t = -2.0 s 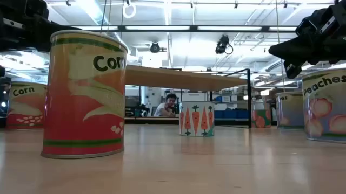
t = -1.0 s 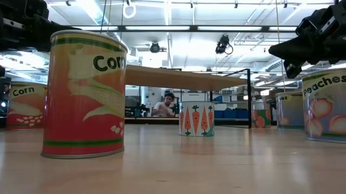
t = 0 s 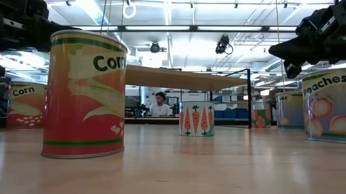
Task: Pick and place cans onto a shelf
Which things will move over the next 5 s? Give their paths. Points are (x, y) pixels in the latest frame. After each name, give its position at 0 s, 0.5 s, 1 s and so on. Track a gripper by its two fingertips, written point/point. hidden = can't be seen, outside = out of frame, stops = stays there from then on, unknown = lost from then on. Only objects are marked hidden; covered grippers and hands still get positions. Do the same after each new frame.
peaches can: (291, 110) (291, 110) (291, 110) (291, 110) (291, 110) (291, 110) (291, 110) (291, 110) (292, 110) (294, 110) (288, 84)
robot's right gripper: (270, 51)/(269, 53) (270, 51)/(269, 53) (269, 43)/(268, 45) (268, 33)/(268, 33) (275, 58)/(277, 59) (292, 77)/(288, 79) (289, 84)/(279, 87) (283, 91)/(276, 93) (273, 95)/(286, 95) (284, 105)/(300, 104) (293, 79)/(301, 80)

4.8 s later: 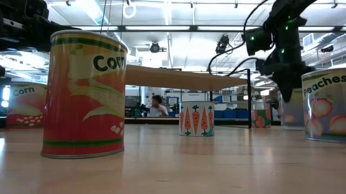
peaches can: (296, 108) (277, 48) (227, 51) (214, 61) (212, 64) (211, 65) (207, 66) (206, 66) stops
robot's left gripper: (79, 32)/(79, 31) (79, 32)/(79, 32) (80, 30)/(79, 30) (78, 8)/(77, 7) outside outside outside outside outside outside outside
robot's right gripper: (288, 102)/(299, 101) (271, 39)/(283, 47) (213, 39)/(229, 43) (206, 56)/(223, 58) (203, 51)/(220, 55) (219, 48)/(231, 52) (209, 56)/(217, 59) (210, 57)/(218, 59) (208, 47)/(215, 50) (249, 3)/(252, 16) (307, 47)/(308, 56)

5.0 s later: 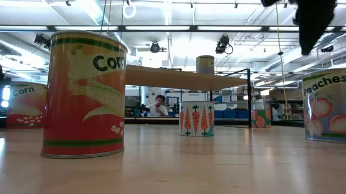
peaches can: (329, 106) (329, 106) (329, 105) (244, 50) (238, 54) (231, 58) (226, 61) (224, 61) stops
robot's right gripper: (307, 47)/(308, 56) (314, 80)/(321, 84) (339, 88)/(333, 94) (249, 32)/(249, 47) (225, 41)/(236, 47) (217, 47)/(234, 54) (229, 33)/(241, 42) (233, 55)/(243, 59) (226, 47)/(237, 54) (246, 25)/(261, 31) (245, 63)/(267, 69)

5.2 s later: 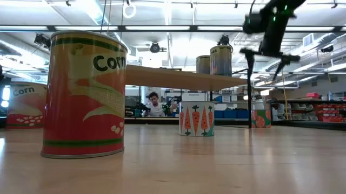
oranges can: (261, 115) (261, 115) (261, 115) (257, 115) (249, 116) (243, 116) (237, 117) (235, 117) (235, 117) (244, 117) (253, 117)
robot's right gripper: (250, 78)/(272, 82) (244, 105)/(268, 110) (249, 104)/(273, 108) (244, 109)/(266, 114) (245, 113)/(266, 118) (241, 113)/(261, 118) (242, 110)/(262, 115) (233, 105)/(253, 113) (231, 107)/(249, 118) (241, 102)/(259, 108) (243, 113)/(262, 117)

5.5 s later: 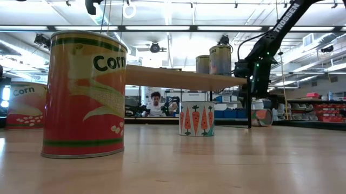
oranges can: (262, 117) (265, 117) (269, 118) (264, 118) (260, 105) (258, 83) (217, 6) (187, 13) (185, 48) (182, 61) (182, 61)
robot's right gripper: (246, 118)/(263, 119) (252, 108)/(269, 108) (256, 114)/(270, 111) (251, 120)/(269, 119) (250, 120)/(269, 121) (246, 83)/(261, 84) outside/(217, 8) (174, 2)/(190, 11) (172, 46)/(190, 49) (168, 42)/(190, 45) (164, 3)/(186, 14)

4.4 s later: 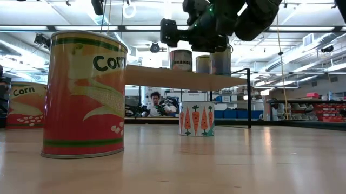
carrots can: (197, 119) (197, 119) (197, 119) (197, 119) (197, 119) (197, 119) (198, 119) (198, 119) (201, 106) (177, 51) (184, 61)
robot's right gripper: (170, 46)/(192, 49) (164, 3)/(186, 10) (161, 33)/(184, 50) (163, 49)/(183, 61) (150, 32)/(169, 50) (191, 52)/(196, 64) (189, 80)/(180, 86) (199, 110)/(185, 110) (206, 105)/(193, 105) (175, 47)/(173, 50) (182, 59)/(183, 60)

